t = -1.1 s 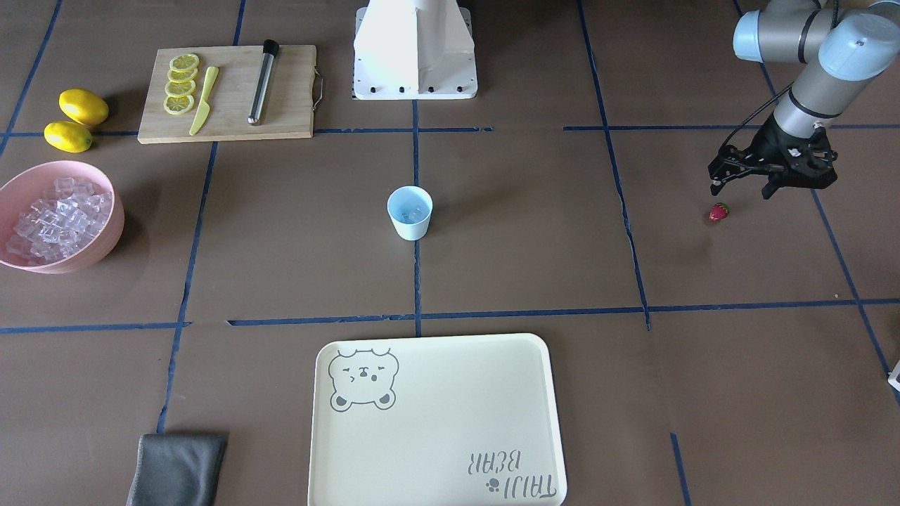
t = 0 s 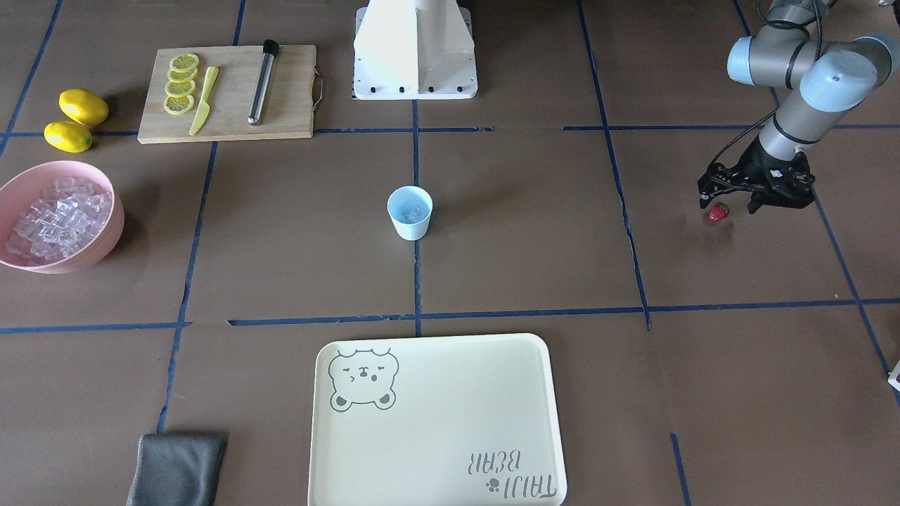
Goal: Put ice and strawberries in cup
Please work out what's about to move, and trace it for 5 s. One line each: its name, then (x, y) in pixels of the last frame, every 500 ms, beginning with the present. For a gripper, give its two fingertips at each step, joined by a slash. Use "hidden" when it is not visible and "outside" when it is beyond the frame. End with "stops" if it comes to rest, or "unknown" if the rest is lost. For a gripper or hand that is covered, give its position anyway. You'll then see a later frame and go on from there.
red strawberry: (719, 212) (719, 212) (719, 212) (718, 208) (717, 200) (703, 189) (664, 172) (624, 156) (547, 171) (464, 191) (410, 205)
robot's left gripper: (745, 211)/(701, 206) (740, 218)/(696, 213) (732, 220)/(699, 215) (722, 218)/(707, 216) (715, 212)/(701, 209) (718, 194)/(704, 191) (717, 165)/(700, 161) (645, 163)/(626, 160) (530, 167)/(512, 166) (454, 190)/(436, 191) (416, 213)/(399, 214)

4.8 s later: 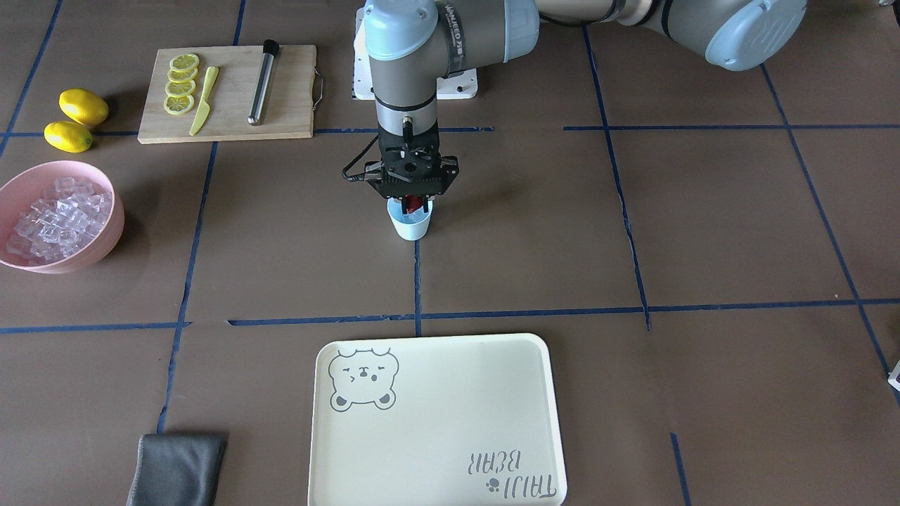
robot's left gripper: (424, 208)/(407, 209) (414, 213)/(398, 214) (422, 211)/(399, 213) (437, 204)/(385, 207) (476, 196)/(424, 192) (602, 216)/(547, 203) (759, 235)/(701, 216) (871, 225)/(814, 209) outside outside outside

